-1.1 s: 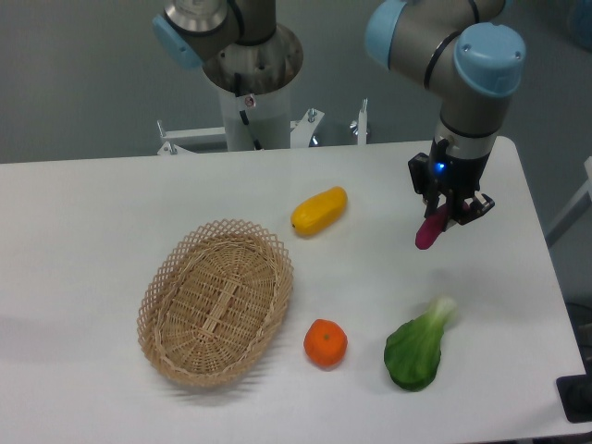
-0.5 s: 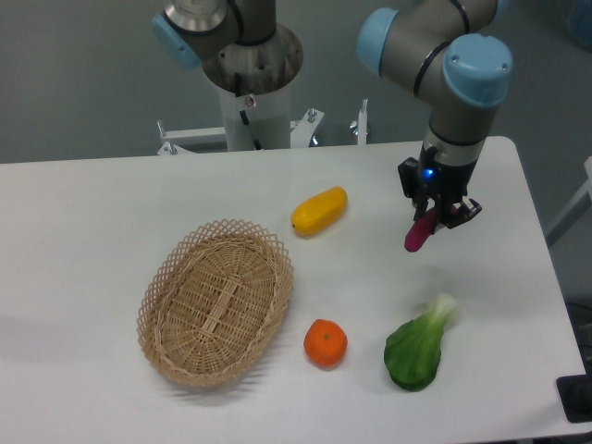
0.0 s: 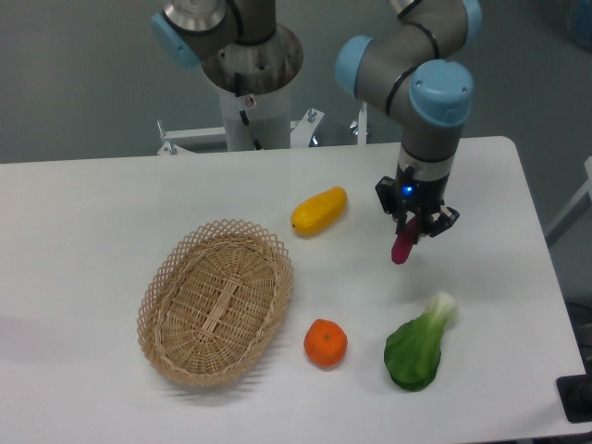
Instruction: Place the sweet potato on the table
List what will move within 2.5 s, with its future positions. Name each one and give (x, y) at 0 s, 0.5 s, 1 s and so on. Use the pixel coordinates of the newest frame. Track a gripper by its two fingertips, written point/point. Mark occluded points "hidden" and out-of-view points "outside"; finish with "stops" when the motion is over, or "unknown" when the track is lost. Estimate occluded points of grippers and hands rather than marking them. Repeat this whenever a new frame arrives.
purple sweet potato: (405, 241) (369, 261) (352, 276) (338, 261) stops
gripper: (415, 240)/(402, 233) (380, 257)/(365, 252) (364, 271)/(348, 266) (391, 278)/(345, 263) (430, 276)/(376, 265) (479, 237)/(426, 217)

